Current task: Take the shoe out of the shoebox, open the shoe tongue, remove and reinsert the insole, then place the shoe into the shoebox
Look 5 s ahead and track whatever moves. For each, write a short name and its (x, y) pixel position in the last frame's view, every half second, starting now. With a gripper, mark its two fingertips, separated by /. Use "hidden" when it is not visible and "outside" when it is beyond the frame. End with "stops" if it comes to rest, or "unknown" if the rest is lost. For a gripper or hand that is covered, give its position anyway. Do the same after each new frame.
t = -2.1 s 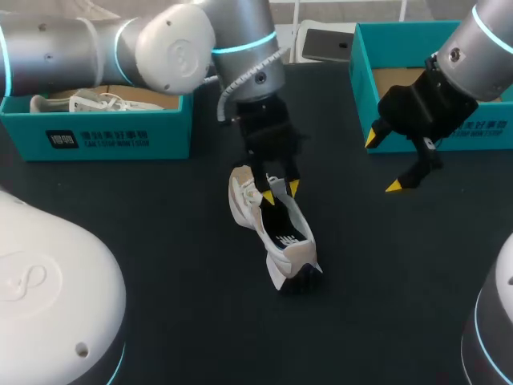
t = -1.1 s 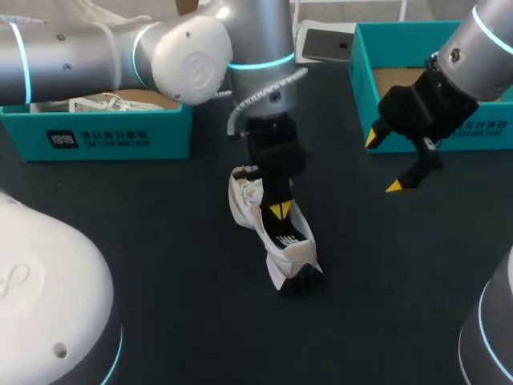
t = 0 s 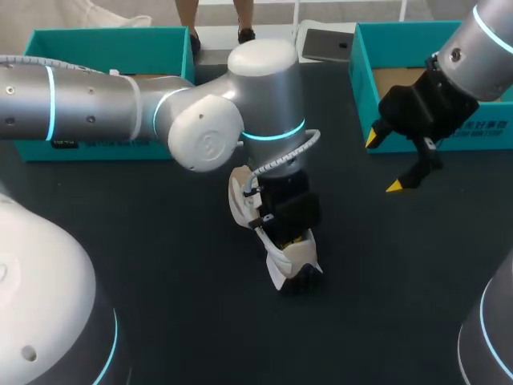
robot's left gripper: (290, 252)/(290, 252) (293, 261)/(292, 261) (289, 246)/(288, 247) (281, 226)/(279, 227) (294, 217)/(266, 230) (298, 214)/(261, 232) (297, 193)/(260, 214) (284, 173)/(249, 194) (274, 197)/(265, 202) (283, 205)/(275, 211) (278, 197)/(259, 217)

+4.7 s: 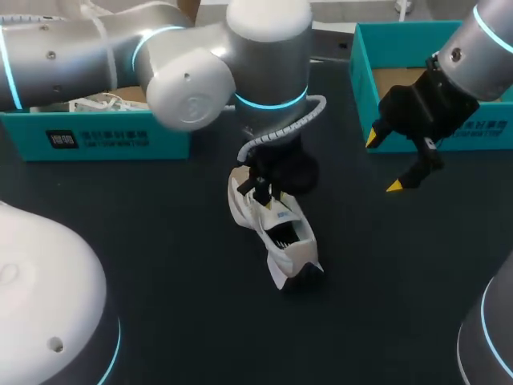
beige sneaker: (274, 228) (274, 228) (274, 228) (274, 228) (274, 228) (274, 228) (274, 228) (270, 223) (262, 207) (249, 176) (235, 142)
robot's left gripper: (275, 202)/(267, 209) (282, 194)/(256, 223) (282, 218)/(274, 259) (283, 227)/(299, 268) (284, 234)/(304, 273) (288, 246)/(308, 283) (296, 257)/(310, 280) (300, 272)/(305, 279) (293, 266)/(296, 272) (267, 222)/(270, 229) (251, 198)/(253, 205)

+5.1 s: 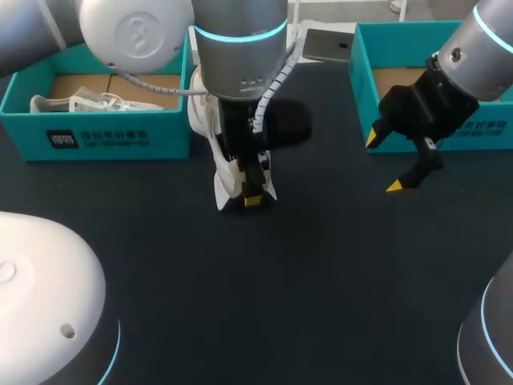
beige sneaker: (232, 135) (200, 97) (151, 68) (98, 40) (98, 38) (61, 22) (33, 10) (40, 10) (50, 13) (58, 13) (71, 18)
robot's left gripper: (250, 199)/(252, 206) (203, 147)/(203, 153) (133, 104)/(130, 109) (76, 78)/(72, 81) (72, 78)/(68, 82) (38, 48)/(34, 52) (15, 34)/(12, 37) (26, 37)/(24, 41) (30, 40)/(27, 43) (16, 37)/(10, 40) (7, 29)/outside

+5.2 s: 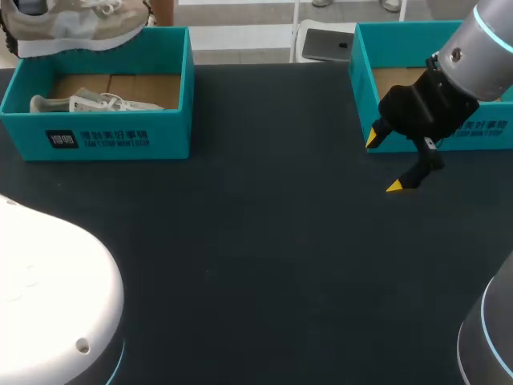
beige sneaker: (77, 21) (76, 43) (80, 38) (93, 38) (105, 57) (111, 72) (113, 79) stops
robot's left gripper: (7, 29)/outside (8, 30)/(0, 27) (12, 29)/(4, 26) (29, 36)/(22, 35) (44, 59)/(38, 58) (52, 78)/(45, 77) (57, 85)/(50, 84) (67, 78)/(45, 75) (61, 51)/(34, 50) (52, 45)/(13, 42) (46, 72)/(6, 67)

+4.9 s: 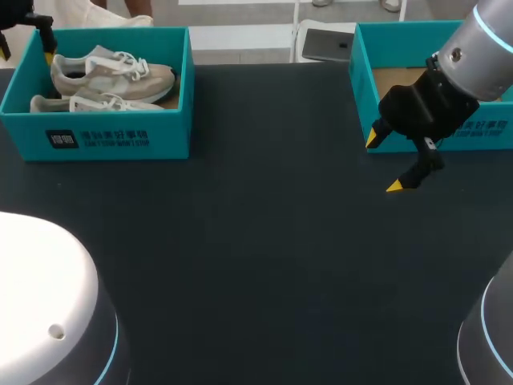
white sneaker with black logo: (98, 117) (98, 117) (98, 117) (98, 117) (86, 96) (67, 60) (55, 37) (53, 32) (81, 51) (131, 95) (177, 133)
robot's left gripper: (48, 66)/(9, 61) (42, 91)/(16, 88) (50, 107)/(24, 104) (50, 124)/(30, 122) (38, 116)/(33, 115) (6, 72)/(0, 71) outside outside (3, 64)/outside (46, 103)/(39, 103) (97, 140)/(89, 139)

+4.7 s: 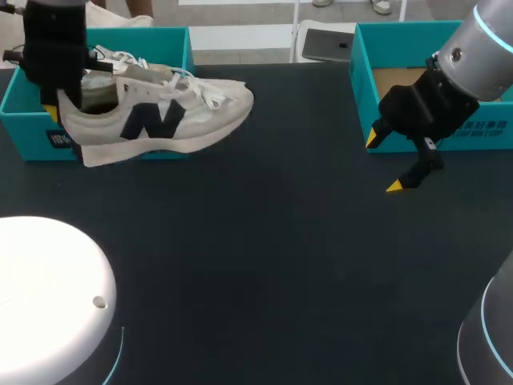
white sneaker with black logo: (151, 115) (195, 144) (239, 173) (248, 175) (248, 189) (256, 214) (259, 223) (259, 229) (260, 235) stops
robot's left gripper: (67, 123)/(60, 122) (112, 147)/(105, 146) (148, 169)/(141, 168) (161, 170)/(154, 169) (163, 185)/(157, 183) (183, 209)/(177, 208) (190, 228)/(185, 227) (191, 234)/(183, 233) (210, 219)/(170, 217) (184, 200)/(135, 208) (163, 184)/(117, 207)

